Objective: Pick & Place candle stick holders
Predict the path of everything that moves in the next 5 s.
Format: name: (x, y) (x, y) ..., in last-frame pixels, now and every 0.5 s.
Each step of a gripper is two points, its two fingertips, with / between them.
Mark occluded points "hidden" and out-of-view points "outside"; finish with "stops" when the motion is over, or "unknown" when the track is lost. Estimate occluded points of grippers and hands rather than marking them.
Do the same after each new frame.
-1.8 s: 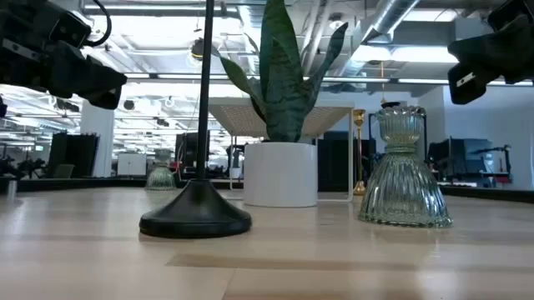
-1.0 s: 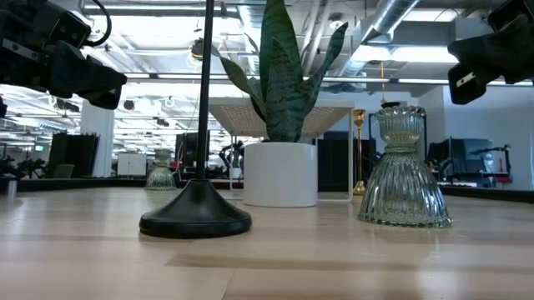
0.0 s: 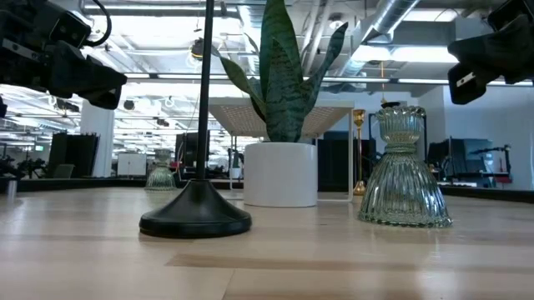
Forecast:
robot's left gripper: (123, 75)/(122, 75) (123, 75)/(122, 75) (123, 76)/(122, 75) (126, 63)/(125, 61) (127, 56)/(126, 55) (131, 42)/(130, 40) (142, 30)/(142, 30) (200, 7)/(200, 7) outside (200, 9)/(200, 9) (201, 18)/(201, 18)
robot's right gripper: (450, 50)/(450, 50) (450, 50)/(450, 50) (450, 50)/(450, 50) (451, 24)/(451, 24) (451, 23)/(451, 23) (450, 24)/(450, 24) (440, 4)/(440, 4) (418, 6)/(418, 6) (420, 9)/(420, 9) (438, 22)/(438, 22) (433, 29)/(433, 29)

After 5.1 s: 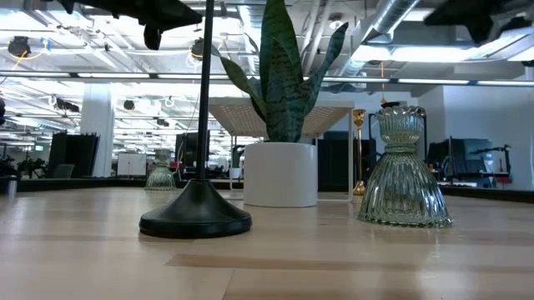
gold candlestick holder: (359, 152) (359, 152) (359, 152) (359, 152) (359, 152) (359, 152) (359, 152) (359, 152) (359, 152) (360, 152) (359, 122)
robot's right gripper: (424, 21)/(424, 21) (386, 31)/(386, 31) (383, 74)/(383, 74) (382, 100)/(382, 100) (383, 130)/(383, 130) (377, 150)/(377, 150) (373, 147)/(375, 148) (357, 136)/(360, 139) (353, 132)/(355, 134) (354, 133)/(354, 133) (357, 110)/(357, 111)

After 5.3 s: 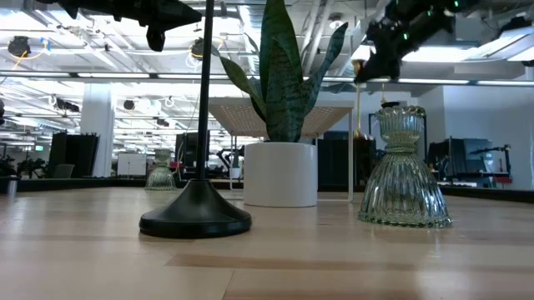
gold candlestick holder: (358, 102) (338, 73) hidden hidden hidden hidden hidden hidden hidden hidden hidden
robot's right gripper: (353, 81)/(354, 81) (321, 49)/(322, 49) (299, 69)/(300, 70) (299, 74)/(299, 75) (298, 65)/(301, 71) (327, 45)/(330, 51) (349, 30)/(349, 30) (371, 21)/(371, 21) (400, 27)/(400, 27) (425, 60)/(425, 60) (431, 71)/(431, 71)

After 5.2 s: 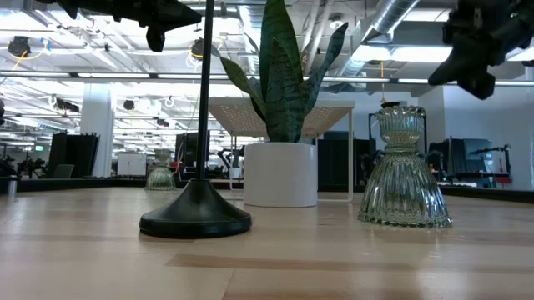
black candlestick holder: (390, 152) (390, 152) (390, 152) (390, 152) (390, 152) (390, 152) (389, 146) (382, 112) (375, 78) (359, 61) (338, 56)
robot's right gripper: (429, 84)/(429, 84) (433, 104)/(433, 104) (420, 127)/(420, 127) (401, 133)/(406, 139) (395, 144)/(405, 153) (382, 153)/(395, 158) (380, 158)/(384, 160) (379, 150)/(380, 150) (368, 101)/(369, 101) (351, 53)/(351, 53) (317, 44)/(317, 44)

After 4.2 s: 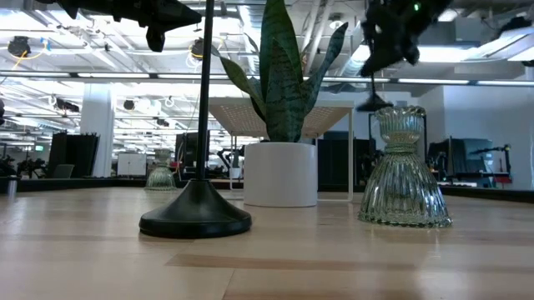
black candlestick holder: (372, 64) (351, 59) (329, 54) (311, 52) (307, 64) (304, 76) (301, 83) stops
robot's right gripper: (361, 75)/(361, 75) (336, 45)/(336, 45) (308, 50)/(308, 50) (304, 52)/(304, 52) (302, 54)/(302, 54) (297, 77)/(297, 77) (298, 89)/(298, 89) (296, 87)/(296, 87) (296, 87)/(297, 88) (295, 85)/(296, 87) (302, 91)/(303, 92)

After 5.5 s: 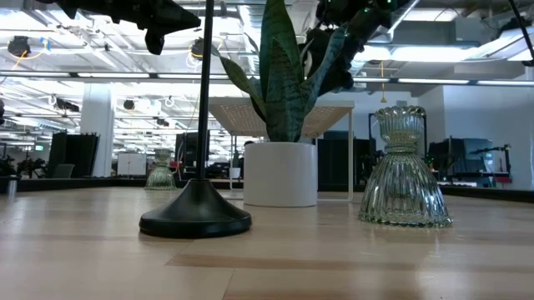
robot's right gripper: (305, 92)/(311, 98) (325, 70)/(330, 79) (356, 27)/(359, 37) (390, 0)/(389, 13) outside outside outside outside (456, 0)/(456, 0) outside (457, 64)/(457, 64)

